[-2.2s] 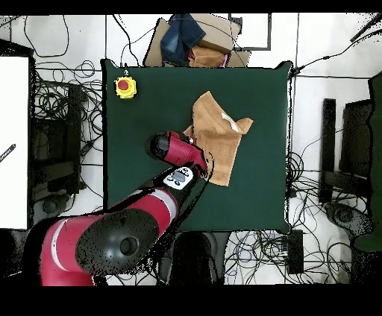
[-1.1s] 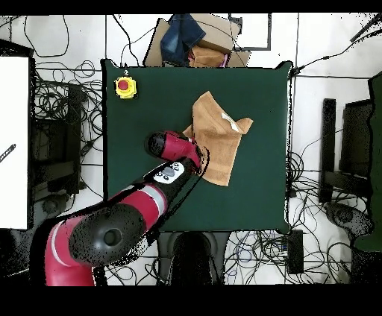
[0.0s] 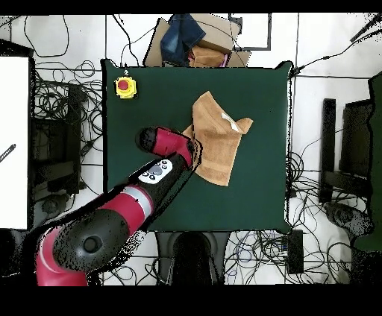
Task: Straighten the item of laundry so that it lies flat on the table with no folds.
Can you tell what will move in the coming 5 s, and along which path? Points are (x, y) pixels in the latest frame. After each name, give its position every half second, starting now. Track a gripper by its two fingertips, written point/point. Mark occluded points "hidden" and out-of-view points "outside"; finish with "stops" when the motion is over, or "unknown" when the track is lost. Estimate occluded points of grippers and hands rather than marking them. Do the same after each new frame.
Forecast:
gripper: (189, 139)/(189, 139) (178, 139)/(178, 139) (181, 138)/(181, 138) (187, 134)/(187, 134) (184, 146)/(184, 146) (186, 156)/(186, 156) (186, 155)/(186, 155) (186, 155)/(186, 155) (187, 154)/(187, 154) (190, 152)/(190, 152) (192, 150)/(192, 150)

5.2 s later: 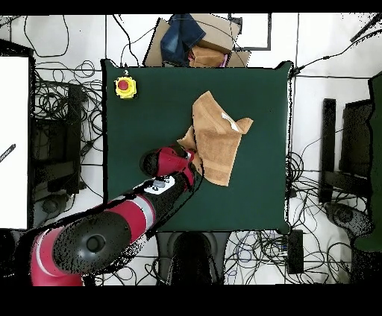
gripper: (193, 149)/(193, 149) (192, 147)/(192, 147) (191, 140)/(191, 140) (188, 130)/(188, 130) (200, 132)/(200, 132) (277, 152)/(277, 152) (327, 167)/(327, 167) (314, 155)/(314, 155) (305, 140)/(305, 140) (287, 128)/(287, 128) (275, 128)/(275, 128)

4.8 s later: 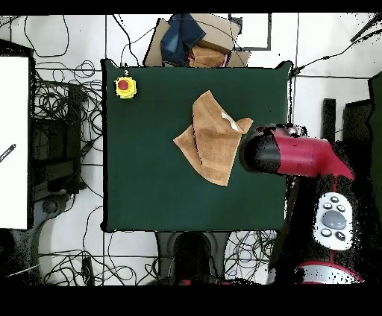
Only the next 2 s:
gripper: (281, 126)/(281, 126) (275, 130)/(275, 130) (277, 135)/(277, 135) (276, 136)/(276, 136) (263, 139)/(263, 139)

